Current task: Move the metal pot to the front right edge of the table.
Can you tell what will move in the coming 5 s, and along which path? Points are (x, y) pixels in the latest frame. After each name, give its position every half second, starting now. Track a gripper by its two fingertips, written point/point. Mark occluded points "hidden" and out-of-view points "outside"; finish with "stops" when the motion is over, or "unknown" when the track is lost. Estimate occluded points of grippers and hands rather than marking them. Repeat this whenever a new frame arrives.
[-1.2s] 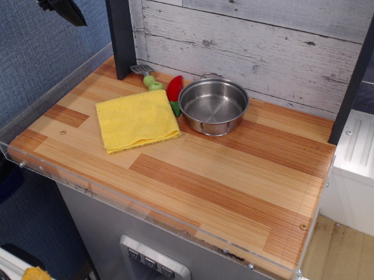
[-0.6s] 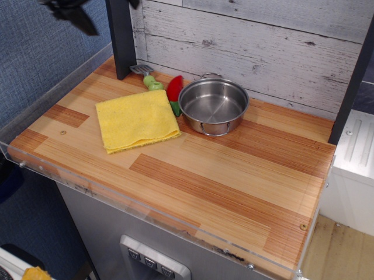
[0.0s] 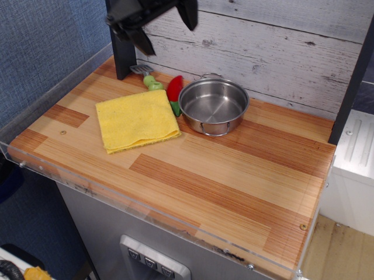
metal pot: (213, 106) (213, 106) (213, 106) (214, 106) (215, 106) (215, 101) (211, 77) (207, 53) (203, 59) (207, 99) (212, 139)
black robot gripper: (152, 55)/(192, 30) (161, 80)/(200, 59) (162, 102)/(200, 84) (168, 112)/(198, 98) (176, 117)/(195, 108) (181, 116)/(192, 110) (177, 90)/(186, 85) (173, 64)/(181, 59) (162, 70)/(171, 65) (162, 107)/(172, 103) (162, 143)/(173, 141)

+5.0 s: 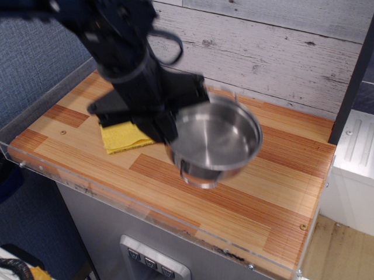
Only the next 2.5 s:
metal pot: (212, 139) (223, 172) (245, 191) stops
black robot gripper: (162, 143)/(173, 141) (175, 176)/(186, 174) (198, 197)/(208, 195) (196, 198)/(213, 194) (184, 189)/(223, 181) (165, 144)/(217, 131)

